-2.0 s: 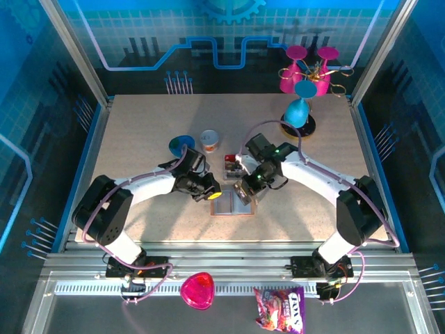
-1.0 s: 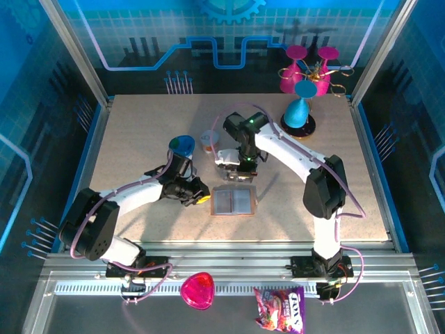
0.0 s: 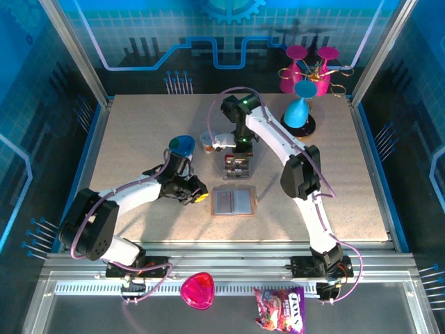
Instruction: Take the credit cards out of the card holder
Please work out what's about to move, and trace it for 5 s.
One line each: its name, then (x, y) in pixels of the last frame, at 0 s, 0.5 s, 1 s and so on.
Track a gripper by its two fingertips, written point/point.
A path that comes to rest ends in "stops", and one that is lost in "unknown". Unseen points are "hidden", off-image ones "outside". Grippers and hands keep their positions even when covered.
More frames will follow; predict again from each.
robot's left gripper: (205, 196)/(207, 194) (204, 196)/(206, 194) (204, 195)/(206, 194) (204, 195)/(206, 194) (206, 192)/(208, 191) (210, 191)/(212, 190) (214, 194)/(215, 193) (211, 204)/(212, 203) stops
robot's right gripper: (239, 159)/(239, 159) (239, 163)/(239, 163) (239, 166)/(239, 165) (239, 164)/(239, 162) (236, 163)/(237, 163) (233, 175)/(234, 175) (227, 189)/(228, 189) (225, 193)/(226, 193) (225, 196)/(227, 196) (225, 200)/(228, 201) (226, 202)/(231, 203)

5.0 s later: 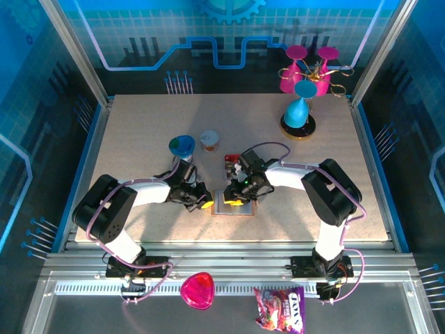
robot's left gripper: (212, 203)/(212, 203) (211, 203)/(212, 202) (213, 196)/(217, 193) (218, 201)/(224, 197) (218, 203)/(224, 199) (217, 204)/(225, 199) (218, 202)/(223, 199) (219, 202)/(223, 199) (222, 197)/(226, 194) (229, 197)/(233, 194) (235, 198)/(238, 195)
robot's right gripper: (226, 202)/(231, 203) (227, 202)/(232, 204) (227, 201)/(231, 203) (227, 201)/(230, 203) (227, 201)/(230, 203) (227, 201)/(231, 203) (227, 201)/(231, 203) (228, 201)/(232, 203) (233, 196)/(237, 198) (240, 190)/(245, 192) (245, 192)/(250, 194)

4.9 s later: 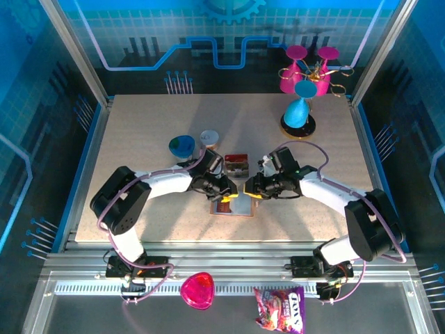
robot's left gripper: (233, 198)/(237, 196) (236, 199)/(241, 196) (234, 200)/(244, 195) (234, 200)/(246, 193) (237, 195)/(249, 188) (240, 195)/(251, 188) (240, 196)/(251, 189) (231, 186)/(241, 178) (220, 198)/(231, 190) (219, 198)/(230, 190) (219, 195)/(225, 190)
robot's right gripper: (245, 191)/(249, 193) (246, 191)/(251, 194) (246, 191)/(251, 193) (248, 190)/(253, 192) (250, 190)/(255, 192) (251, 190)/(256, 192) (250, 190)/(255, 192) (246, 192)/(251, 194) (238, 194)/(243, 196) (235, 195)/(240, 197) (232, 194)/(236, 196)

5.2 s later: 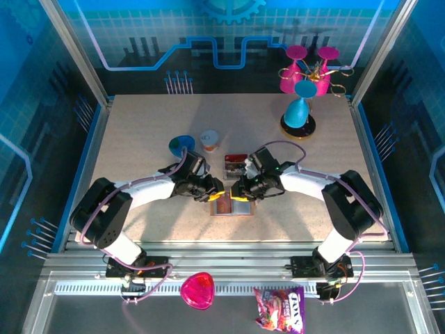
robot's left gripper: (219, 195)/(224, 192) (220, 199)/(222, 197) (220, 200)/(222, 199) (220, 200)/(221, 199) (220, 200)/(221, 199) (220, 200)/(221, 199) (220, 201)/(221, 200) (219, 203)/(219, 203) (219, 205)/(219, 204) (219, 203)/(219, 203) (222, 202)/(222, 202)

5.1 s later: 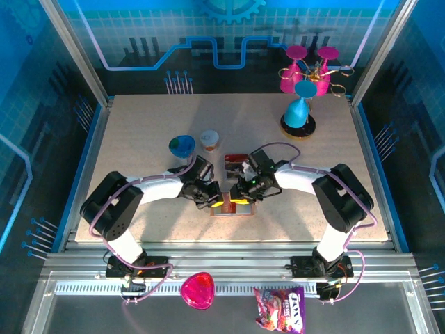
red credit card: (229, 202) (229, 202) (229, 202) (229, 202) (229, 202) (229, 202) (229, 202) (229, 202) (232, 202) (237, 200) (239, 200)
robot's right gripper: (231, 200)/(236, 201) (233, 201)/(237, 202) (232, 200)/(236, 202) (232, 200)/(237, 202) (232, 200)/(237, 202) (233, 201)/(238, 203) (232, 202)/(235, 203) (233, 203)/(236, 204) (239, 202)/(241, 203) (244, 199)/(245, 199) (243, 198)/(244, 198)

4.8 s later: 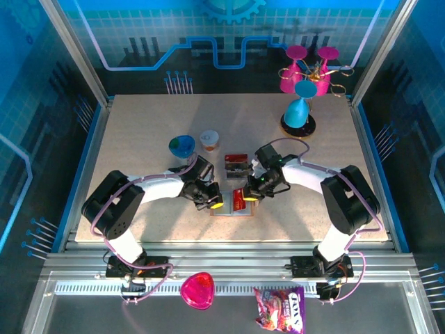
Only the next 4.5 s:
red credit card: (239, 200) (238, 200) (238, 200) (238, 199) (239, 191) (243, 181) (242, 164) (239, 154) (238, 154) (237, 158)
robot's left gripper: (221, 205)/(221, 204) (221, 205)/(222, 205) (221, 205)/(222, 205) (221, 205)/(222, 205) (218, 196)/(220, 194) (210, 192)/(212, 191) (204, 194)/(205, 193) (202, 193)/(203, 192) stops
robot's right gripper: (244, 198)/(245, 198) (239, 201)/(241, 201) (240, 200)/(242, 201) (241, 198)/(242, 199) (241, 192)/(241, 192) (249, 181)/(249, 181) (248, 163)/(248, 163) (244, 152)/(244, 152) (242, 151)/(242, 151) (242, 156)/(242, 156)

